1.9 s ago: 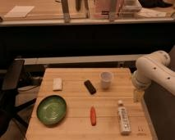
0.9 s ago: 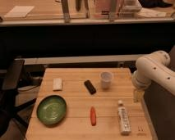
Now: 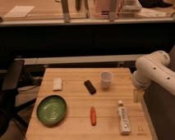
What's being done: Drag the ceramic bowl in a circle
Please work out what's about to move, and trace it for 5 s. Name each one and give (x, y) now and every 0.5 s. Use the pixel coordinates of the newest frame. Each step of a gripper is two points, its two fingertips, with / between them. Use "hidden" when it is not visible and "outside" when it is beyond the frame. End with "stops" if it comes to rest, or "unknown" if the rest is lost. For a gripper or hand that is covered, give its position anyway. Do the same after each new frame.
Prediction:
robot's right gripper: (135, 101)/(129, 81) (126, 101)/(120, 81) (119, 102)/(110, 82) (113, 102)/(102, 84) (105, 104)/(92, 87) (101, 104)/(86, 89) (94, 105)/(78, 92) (91, 106)/(75, 94) (88, 108)/(71, 97) (86, 109)/(68, 100) (84, 109)/(66, 102)

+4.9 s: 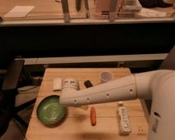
green ceramic bowl: (52, 110) (52, 110) (52, 110) (52, 110) (52, 110) (54, 109) (59, 105) (62, 102) (65, 99) (67, 99) (69, 98)
robot's right gripper: (84, 109)/(67, 101) (82, 109)/(65, 103) (81, 109)/(64, 104) (81, 109)/(63, 104) (80, 109)/(62, 105) (76, 108)/(65, 106) (73, 106)/(70, 106) (75, 105)/(73, 104) (76, 103)/(75, 103) (79, 103)/(77, 102) (80, 102)/(78, 102)

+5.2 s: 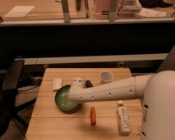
green ceramic bowl: (69, 98) (69, 98) (69, 98) (69, 98) (69, 98) (68, 98) (67, 99) (66, 100) (65, 100) stops
robot's right gripper: (80, 102)/(79, 102) (80, 102)/(78, 102) (81, 102)/(79, 102) (81, 103)/(79, 102) (80, 103)/(78, 102) (79, 103)/(77, 103) (78, 104)/(77, 103) (77, 104)/(75, 104) stops

